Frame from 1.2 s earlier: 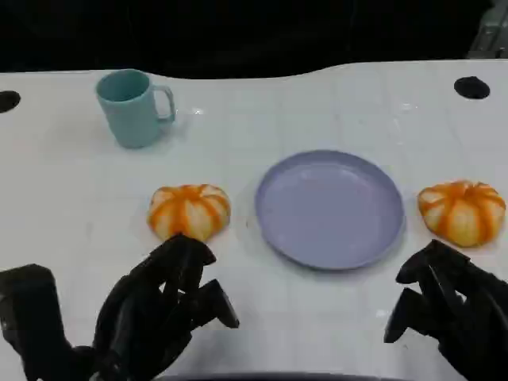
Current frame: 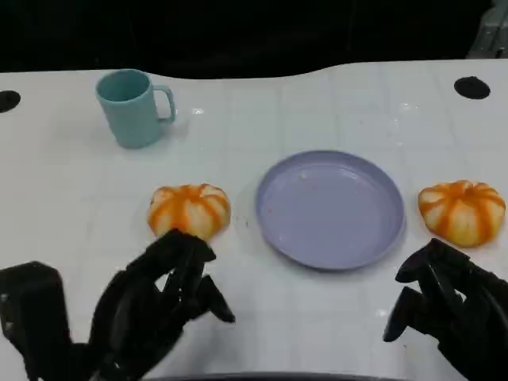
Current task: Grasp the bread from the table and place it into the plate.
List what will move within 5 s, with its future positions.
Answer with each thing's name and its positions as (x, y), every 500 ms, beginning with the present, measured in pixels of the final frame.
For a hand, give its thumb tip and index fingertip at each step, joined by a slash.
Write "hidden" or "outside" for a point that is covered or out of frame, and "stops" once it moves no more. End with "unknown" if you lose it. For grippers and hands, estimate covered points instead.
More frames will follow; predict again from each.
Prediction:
orange striped bread roll: (189, 214) (189, 214) (189, 214) (189, 214) (189, 214) (189, 214) (189, 214) (189, 214) (198, 202) (226, 167) (274, 157)
hand on the left: (232, 319)/(213, 257) (224, 292)/(212, 229) (216, 266)/(211, 200) (208, 239)/(210, 171) (202, 246)/(211, 178) (196, 252)/(212, 184) (196, 257)/(211, 192) (196, 249)/(208, 194) (207, 230)/(212, 183) (235, 195)/(235, 150) (277, 187)/(285, 138)

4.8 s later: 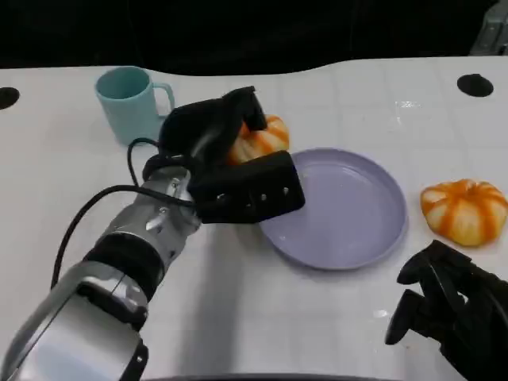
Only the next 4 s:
orange striped bread roll: (249, 145) (310, 174) (326, 197) (330, 210) (330, 227) stops
hand on the left: (256, 175)/(259, 128) (310, 205)/(325, 153) (325, 228)/(341, 179) (337, 235)/(363, 164) (336, 209)/(362, 143) (313, 222)/(328, 157) (284, 244)/(285, 180) (256, 266)/(242, 203) (250, 304)/(229, 241)

